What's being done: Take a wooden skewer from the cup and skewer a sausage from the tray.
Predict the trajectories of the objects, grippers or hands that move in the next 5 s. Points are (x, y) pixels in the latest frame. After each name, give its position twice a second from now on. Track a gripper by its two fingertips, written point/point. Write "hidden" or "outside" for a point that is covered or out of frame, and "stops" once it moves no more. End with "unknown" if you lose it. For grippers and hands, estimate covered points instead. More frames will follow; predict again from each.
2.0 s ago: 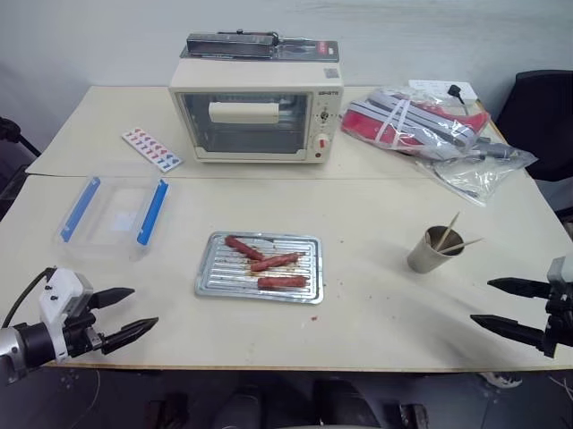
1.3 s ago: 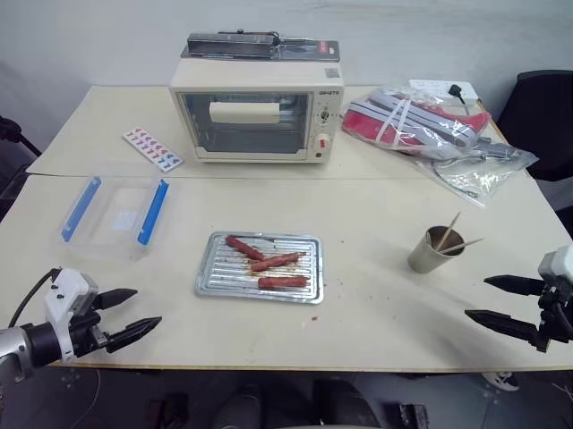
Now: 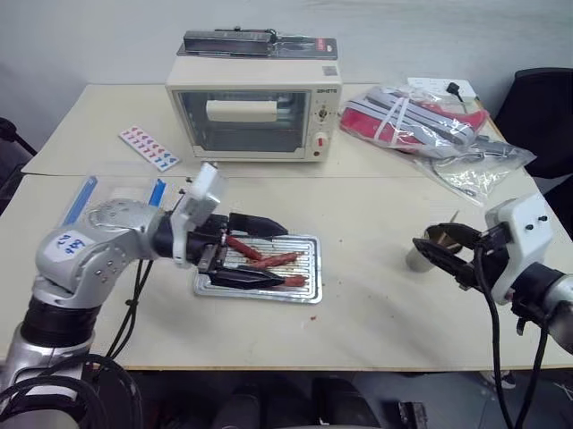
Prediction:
wooden skewer: (441, 240) (434, 256) (428, 264) (444, 252) (441, 215) (392, 159) (334, 140) (318, 144) (308, 147) (304, 146) (304, 143)
beige cup: (432, 249) (432, 267) (431, 278) (439, 280) (444, 284) (443, 284) (443, 284) (439, 284) hidden hidden hidden
left gripper: (288, 232)/(286, 281) (298, 225)/(297, 272) (305, 222)/(305, 268) (308, 224)/(307, 271) (307, 214)/(312, 258) (299, 188)/(317, 226) (277, 165)/(306, 196) (279, 144)/(305, 162) (284, 147)/(302, 157) (284, 155)/(300, 164) (289, 149)/(306, 159)
right gripper: (427, 229)/(413, 240) (424, 226)/(417, 232) (424, 223)/(421, 227) (438, 206)/(434, 210) (442, 159)/(438, 162) (405, 99)/(401, 103) (355, 87)/(351, 90) (340, 108)/(337, 112) (328, 113)/(325, 117) (325, 109)/(321, 113) (326, 105)/(322, 109)

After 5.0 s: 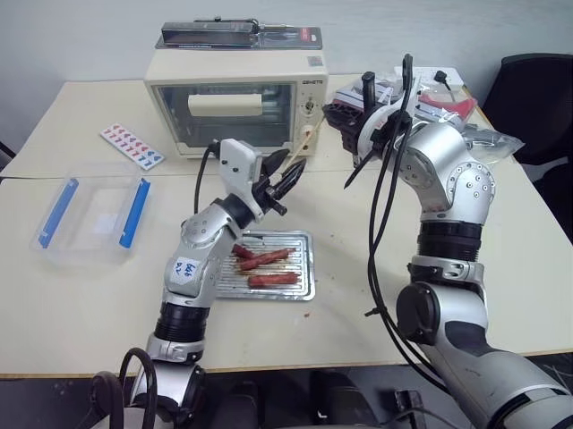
wooden skewer: (304, 143) (304, 138) (303, 143) (295, 146) (254, 167) (214, 188) (190, 207) (194, 230) (192, 242) (195, 238) (195, 237)
left gripper: (289, 149)/(306, 159) (293, 147)/(300, 149) (292, 141)/(307, 149) (287, 146)/(291, 149) (245, 167)/(248, 170) (203, 188)/(205, 192) (175, 206)/(177, 211) (179, 228)/(181, 232) (177, 240)/(178, 244) (179, 236)/(180, 240) (179, 234)/(180, 239)
right gripper: (326, 105)/(322, 109) (326, 103)/(322, 106) (326, 106)/(322, 110) (325, 109)/(321, 115) (325, 124)/(318, 141) (326, 139)/(315, 166) (316, 178)/(310, 212) (293, 242)/(294, 264) (279, 265)/(277, 280) (276, 273)/(272, 290) (278, 275)/(276, 288)

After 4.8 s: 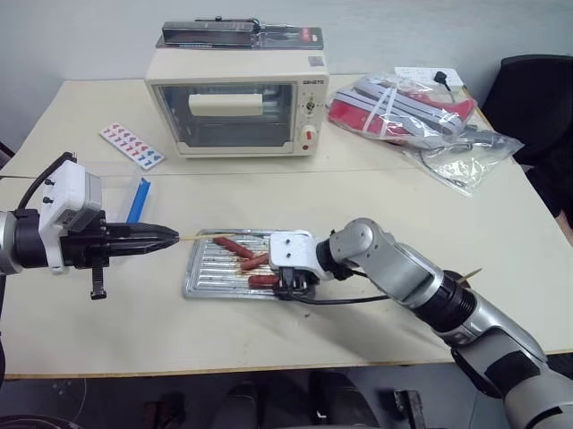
wooden skewer: (195, 238) (194, 236) (194, 232) (205, 235) (236, 246) (249, 241) (254, 239) (253, 239) (268, 238) (279, 237) (240, 223)
red sausage: (273, 281) (273, 281) (273, 282) (295, 266) (321, 242) (320, 246) (320, 247) (322, 244) (314, 242) (309, 241) (270, 216)
left gripper: (179, 235)/(180, 240) (179, 233)/(180, 238) (179, 230)/(180, 235) (191, 231)/(192, 236) (224, 239)/(223, 244) (235, 234)/(234, 240) (240, 232)/(239, 238) (237, 232)/(236, 239) (253, 231)/(252, 237) (264, 231)/(264, 237) (225, 222)/(226, 228)
right gripper: (277, 273)/(273, 290) (281, 276)/(279, 287) (281, 277)/(279, 287) (305, 260)/(305, 271) (338, 238)/(338, 250) (337, 241)/(336, 254) (338, 241)/(337, 255) (339, 240)/(338, 253) (332, 237)/(331, 251) (323, 234)/(323, 252) (320, 187)/(320, 213)

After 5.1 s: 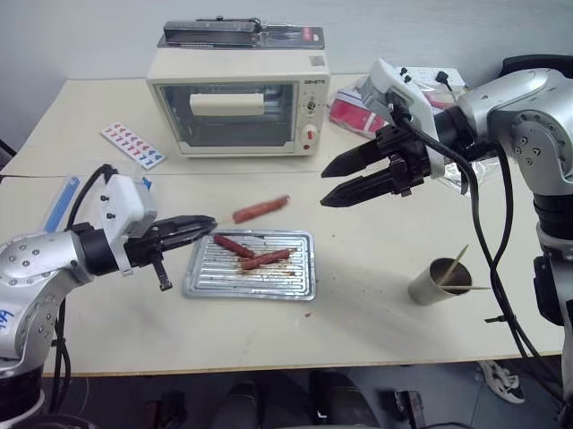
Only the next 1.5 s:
wooden skewer: (230, 219) (86, 202) (97, 219) (104, 229)
red sausage: (261, 209) (105, 175) (111, 198) (116, 211)
left gripper: (215, 220)/(217, 225) (76, 206)/(81, 209) (64, 208)/(81, 211) (46, 210)/(71, 214)
right gripper: (321, 176)/(320, 203) (309, 158)/(307, 198) (305, 153)/(300, 198) (302, 153)/(295, 200)

